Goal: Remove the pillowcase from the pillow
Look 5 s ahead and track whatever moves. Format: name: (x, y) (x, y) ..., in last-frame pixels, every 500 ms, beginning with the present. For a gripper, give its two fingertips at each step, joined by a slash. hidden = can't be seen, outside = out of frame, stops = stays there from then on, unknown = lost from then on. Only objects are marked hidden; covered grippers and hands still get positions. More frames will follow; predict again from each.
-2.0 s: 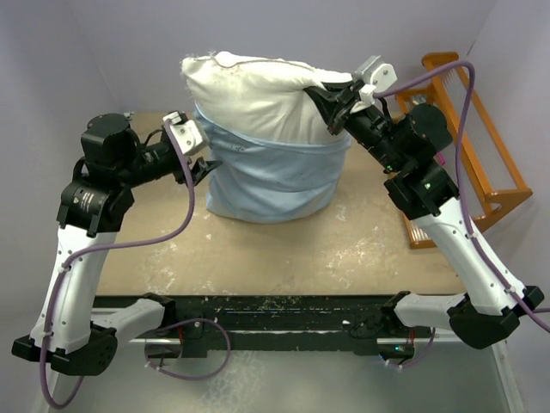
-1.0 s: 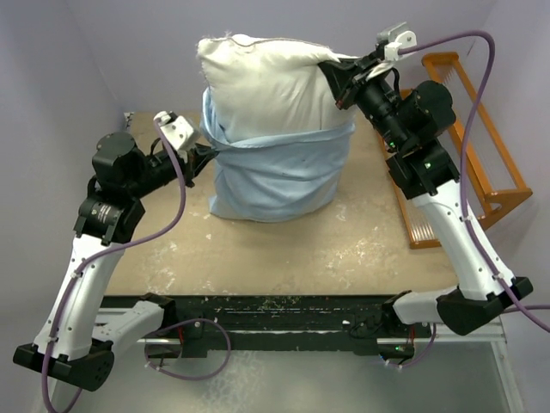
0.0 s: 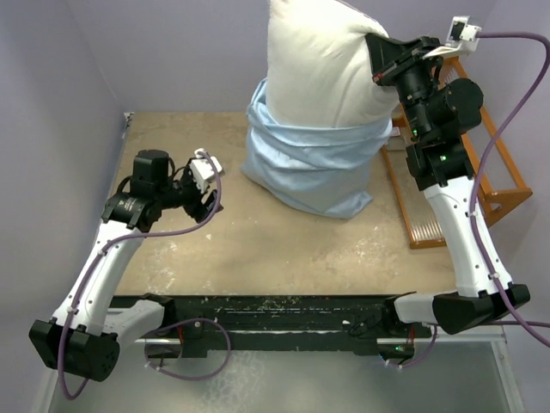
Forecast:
white pillow: (322, 103) (316, 109) (292, 121) (286, 127) (285, 127) (286, 124) (299, 106) (313, 91) stops
light blue pillowcase: (315, 163) (317, 170) (295, 182) (290, 188) (290, 189) (290, 188) (299, 175) (310, 164) (310, 163) (309, 161) (311, 166)
robot's left gripper: (211, 187)/(223, 207) (208, 174)/(219, 189) (214, 179)/(222, 194) (233, 193)/(237, 202) (231, 189)/(233, 195) (233, 188)/(233, 188) (219, 197)/(219, 197) (217, 162)/(225, 184) (237, 158)/(242, 178) (244, 164)/(245, 166) (236, 178)/(236, 178)
robot's right gripper: (372, 32)/(373, 32) (345, 37)/(346, 36) (328, 40)/(328, 40) (328, 43)/(328, 43) (326, 43)/(326, 42) (328, 38)/(328, 38) outside outside outside outside outside

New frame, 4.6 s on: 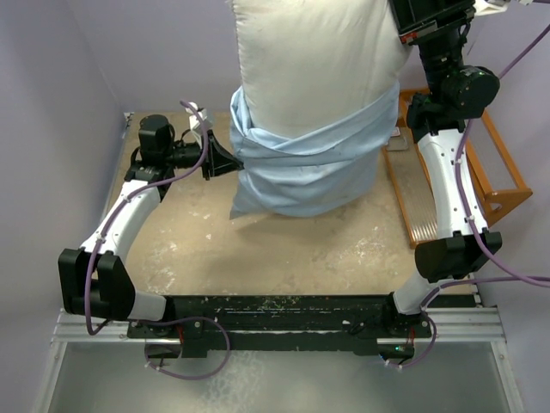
white pillow: (312, 89) (310, 90) (308, 91) (290, 114) (266, 138) (262, 141) (261, 140) (259, 139) (256, 135) (217, 122) (201, 117)
light blue pillowcase: (309, 161) (311, 167) (312, 173) (313, 183) (310, 191) (310, 190) (311, 187) (312, 188) (316, 190) (247, 194) (202, 193)
robot's left gripper: (244, 165)/(244, 165) (233, 183)/(233, 183) (217, 190)/(228, 205) (169, 57)/(196, 105) (195, 74)/(214, 114) (211, 109)/(211, 109) (208, 109)/(208, 109) (207, 109)/(207, 109) (198, 105)/(198, 105) (158, 54)/(158, 54) (191, 59)/(191, 59)
robot's right gripper: outside outside outside (294, 30)/(294, 29) (226, 79)/(226, 78) (234, 95)/(247, 78) (330, 110)/(344, 111) (329, 128)/(331, 127) (359, 145)/(359, 145) (368, 171)/(368, 171) (323, 86)/(347, 77)

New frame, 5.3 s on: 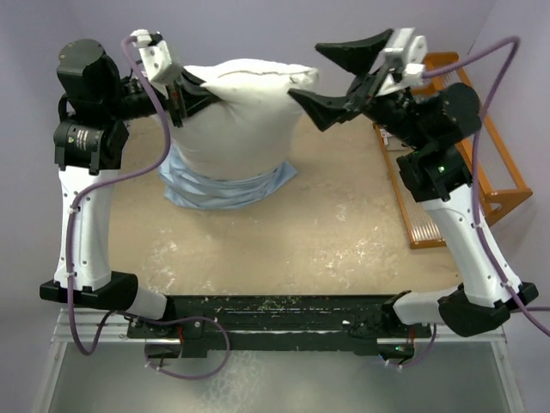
white pillow: (234, 127) (251, 139) (269, 122) (285, 109) (291, 123) (285, 131) (286, 121) (297, 96) (306, 86) (366, 69) (389, 81)
light blue pillowcase: (223, 185) (241, 183) (246, 171) (257, 172) (280, 206) (271, 229) (271, 228) (264, 217) (257, 210) (239, 217) (191, 197)
robot's left gripper: (225, 91)/(225, 91) (250, 120)/(250, 120) (247, 97)/(257, 140) (181, 137)/(199, 165) (193, 162)/(206, 189) (207, 187)/(216, 208) (212, 200)/(212, 200) (196, 193)/(196, 193) (186, 196)/(186, 196) (167, 196)/(167, 196) (118, 114)/(148, 127)
robot's right gripper: (289, 88)/(314, 46) (254, 134)/(267, 92) (269, 111)/(269, 111) (327, 71)/(328, 70) (322, 72)/(322, 72) (323, 74)/(323, 73) (330, 52)/(331, 51) outside outside outside outside

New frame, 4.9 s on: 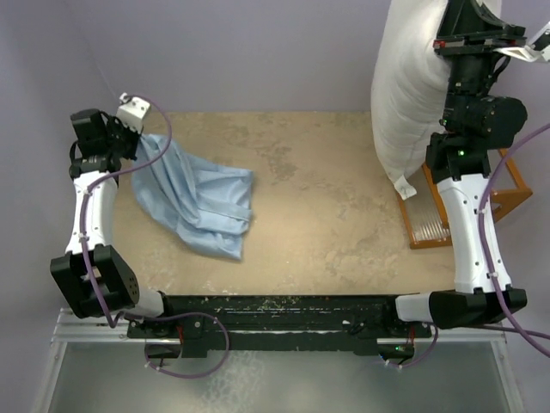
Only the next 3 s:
white pillow: (421, 76) (299, 95) (284, 143) (271, 186) (270, 186) (277, 190) (277, 195)
light blue pillowcase: (194, 197) (181, 195) (167, 199) (155, 202) (157, 202) (145, 180) (147, 179)
robot's left gripper: (137, 138)/(139, 139) (136, 116)/(164, 130) (135, 129)/(164, 141) (143, 147)/(170, 158) (145, 155)/(173, 162) (168, 201)/(193, 206) (171, 212)/(198, 224)
robot's right gripper: outside outside (347, 43)/(348, 43) (337, 104)/(366, 112) (373, 152)/(404, 164) (396, 195)/(425, 211) (388, 213)/(419, 224)

